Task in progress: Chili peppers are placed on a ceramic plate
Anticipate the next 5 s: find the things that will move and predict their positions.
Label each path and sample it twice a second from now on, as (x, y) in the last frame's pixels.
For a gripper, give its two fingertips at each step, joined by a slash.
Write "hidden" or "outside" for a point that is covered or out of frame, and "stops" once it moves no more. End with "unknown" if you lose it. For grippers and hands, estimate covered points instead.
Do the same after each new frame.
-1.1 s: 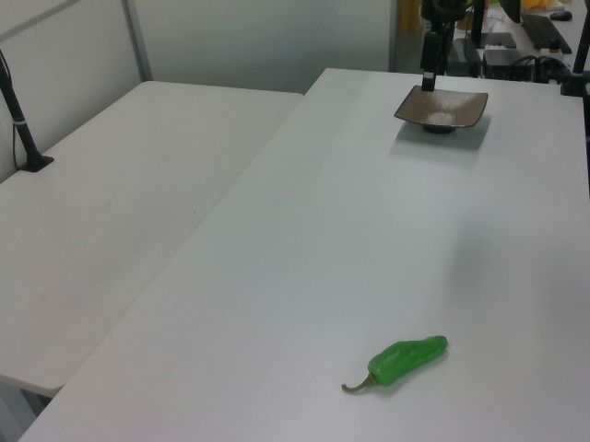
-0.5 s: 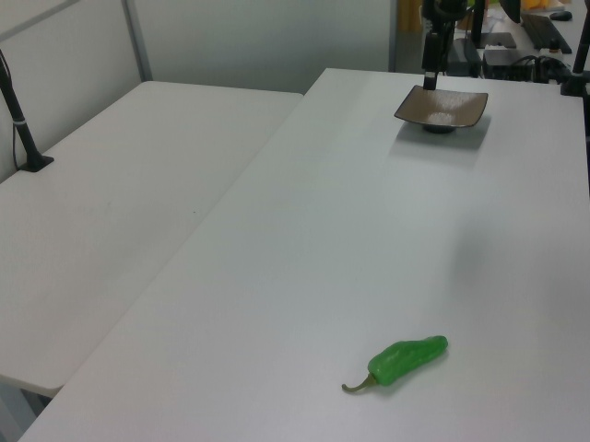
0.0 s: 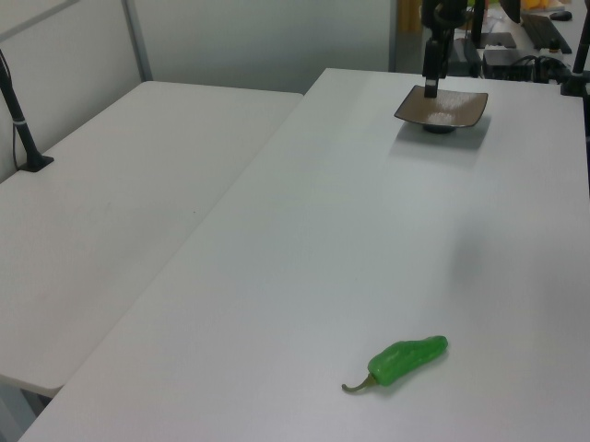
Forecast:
green chili pepper: (402, 361) (402, 361) (402, 361) (402, 361) (402, 361) (402, 361) (400, 360) (392, 350) (383, 293) (384, 209) (392, 138)
gripper: (426, 85)/(417, 104) (406, 112)/(399, 132) (388, 160)/(390, 183) (388, 246)/(401, 275) (387, 301)/(410, 331) (382, 338)/(407, 374) (385, 360)/(399, 383) (378, 359)/(386, 374) (371, 303)/(378, 316) (369, 219)/(374, 231) (381, 141)/(384, 152)

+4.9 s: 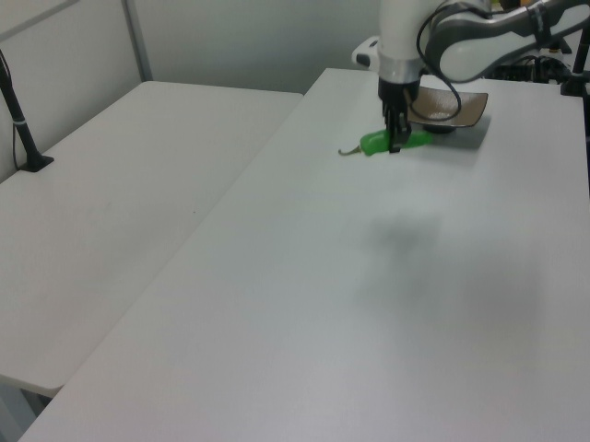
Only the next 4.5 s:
green chili pepper: (391, 142) (401, 106) (408, 90) (421, 95) (440, 105) stops
gripper: (378, 147)/(381, 158) (391, 109)/(392, 119) (398, 87)/(396, 96) (410, 92)/(406, 100) (423, 88)/(415, 105) (433, 80)/(422, 99) (437, 84)/(423, 97) (429, 95)/(417, 110) (429, 113)/(419, 134) (431, 112)/(420, 133)

